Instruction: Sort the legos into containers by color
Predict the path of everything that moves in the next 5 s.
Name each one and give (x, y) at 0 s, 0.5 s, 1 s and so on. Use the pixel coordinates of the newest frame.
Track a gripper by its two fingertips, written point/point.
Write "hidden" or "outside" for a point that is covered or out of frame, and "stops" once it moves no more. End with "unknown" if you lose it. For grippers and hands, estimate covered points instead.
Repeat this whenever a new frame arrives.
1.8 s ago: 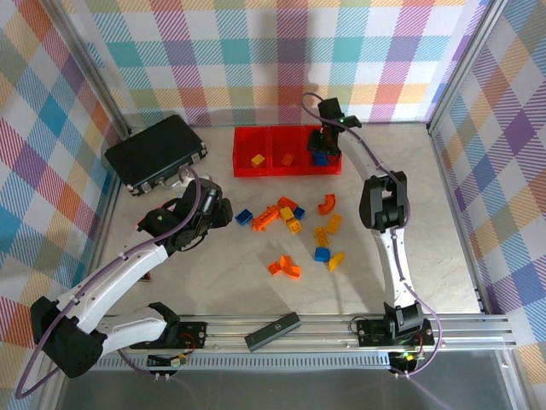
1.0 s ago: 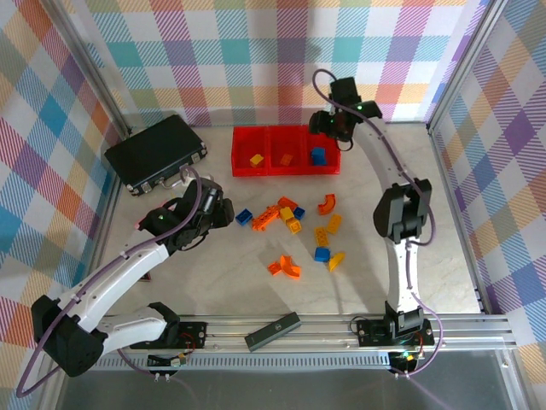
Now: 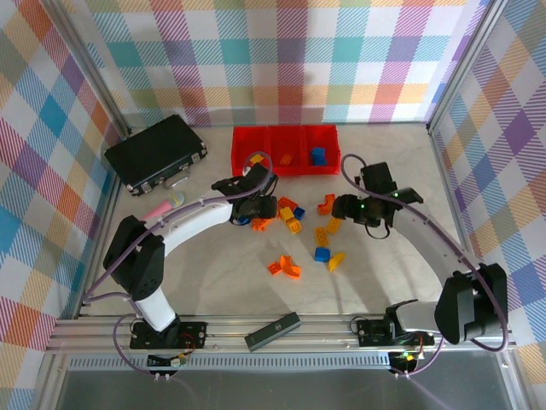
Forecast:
robot's left gripper: (252, 207)/(269, 208) (268, 210)/(283, 211) (280, 214)/(294, 213) (279, 217)/(292, 216) (280, 218)/(290, 217) (276, 208)/(284, 208) (250, 152)/(260, 151) (244, 156)/(253, 155) (241, 156)/(251, 155) (240, 149)/(255, 147) (242, 151)/(259, 149)
robot's right gripper: (336, 212)/(356, 216) (342, 218)/(362, 222) (344, 228)/(364, 232) stops

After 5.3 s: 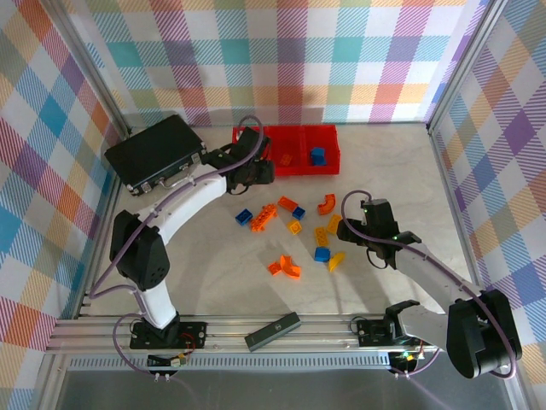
robot's left gripper: (251, 172)/(268, 172) (274, 202)/(290, 205) (279, 225)/(297, 230) (285, 225)/(301, 231) (289, 225)/(301, 230) (288, 225)/(299, 229) (284, 213)/(298, 218) (289, 218)/(305, 227) (288, 223)/(302, 234) (290, 225)/(300, 233) (286, 213)/(297, 221)
robot's right gripper: (342, 228)/(363, 232) (341, 229)/(361, 232) (344, 225)/(365, 229) (345, 225)/(366, 229) (344, 225)/(366, 229) (344, 225)/(366, 229) (344, 225)/(366, 229) (346, 225)/(367, 229) (352, 222)/(375, 228) stops

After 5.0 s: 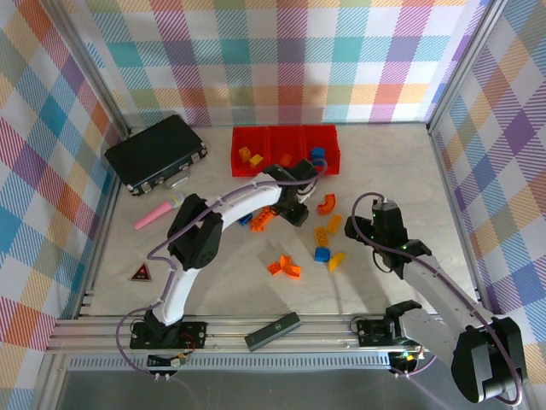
robot's left gripper: (286, 213)/(296, 220) (251, 162)/(264, 165) (247, 153)/(259, 154) (244, 155)/(259, 155) (242, 141)/(259, 141) (225, 154)/(243, 152) (206, 185)/(225, 182) stops
robot's right gripper: (352, 223)/(374, 229) (352, 223)/(374, 229) (352, 224)/(374, 229) (351, 224)/(374, 230) (351, 224)/(373, 230) (324, 206)/(346, 210) (289, 207)/(310, 205) (282, 212)/(300, 204) (288, 215)/(302, 208) (294, 217)/(303, 212) (302, 194)/(310, 191)

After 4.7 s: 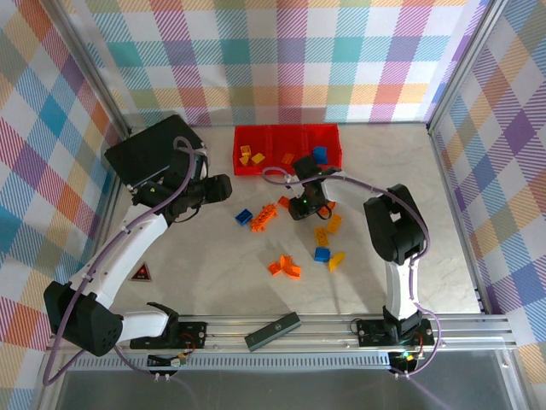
orange lego chassis piece: (264, 218) (264, 218) (264, 218) (264, 218) (264, 218) (264, 218) (264, 218) (264, 218) (263, 219) (271, 197) (281, 169)
robot's left gripper: (207, 189)/(225, 185) (207, 189)/(225, 185) (203, 197)/(222, 193) (202, 204)/(221, 199) (206, 215)/(224, 211) (219, 221)/(237, 219) (244, 219)/(261, 221) (255, 217)/(272, 221) (259, 218)/(270, 222) (262, 211)/(270, 214) (279, 163)/(287, 165)
robot's right gripper: (295, 215)/(302, 211) (312, 164)/(320, 162) (315, 155)/(323, 154) (311, 149)/(326, 148) (314, 149)/(330, 150) (320, 192)/(336, 194) (327, 216)/(342, 218) (326, 214)/(342, 217) (328, 215)/(344, 218) (334, 213)/(350, 216) (342, 213)/(360, 216)

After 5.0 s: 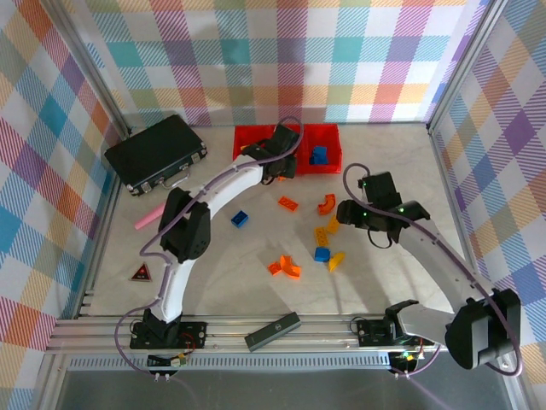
orange lego chassis piece: (281, 169) (282, 163) (282, 157) (283, 151) stops
long yellow brick: (321, 237) (321, 237) (321, 237) (321, 237) (321, 237) (321, 237) (319, 236) (310, 236) stops
robot's left gripper: (279, 163)/(287, 165) (283, 153)/(291, 155) (281, 148)/(294, 149) (277, 122)/(293, 123) (249, 141)/(268, 141) (230, 187)/(248, 186) (235, 200)/(252, 200) (228, 208)/(246, 207) (179, 208)/(199, 201) (157, 213)/(178, 205) (157, 213)/(178, 205)
robot's right gripper: (342, 213)/(360, 216) (344, 215)/(363, 218) (343, 215)/(361, 220) (339, 220)/(356, 224) (322, 224)/(340, 226) (313, 232)/(331, 233) (308, 234)/(326, 236) (293, 229)/(310, 231) (256, 204)/(274, 202) (229, 220)/(249, 208) (232, 223)/(246, 213)

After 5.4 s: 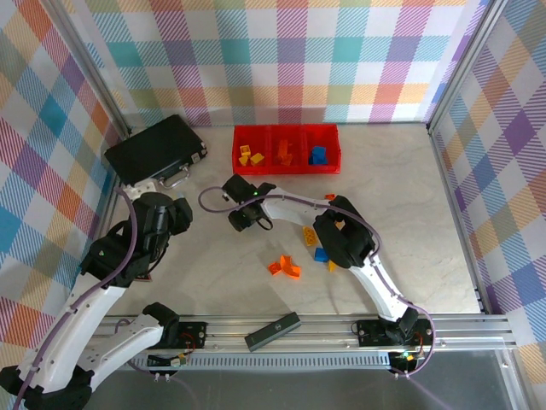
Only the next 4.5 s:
robot's left gripper: (158, 213)/(180, 204) (163, 213)/(185, 205) (170, 211)/(191, 204) (192, 209)/(213, 203) (252, 198)/(273, 199) (275, 196)/(301, 206) (279, 199)/(299, 211) (282, 201)/(297, 209) (276, 161)/(292, 167) (280, 146)/(298, 153)
robot's right gripper: (239, 222)/(249, 214) (285, 168)/(298, 165) (316, 134)/(328, 134) (312, 138)/(329, 140) (328, 134)/(347, 137) (356, 167)/(375, 174) stops

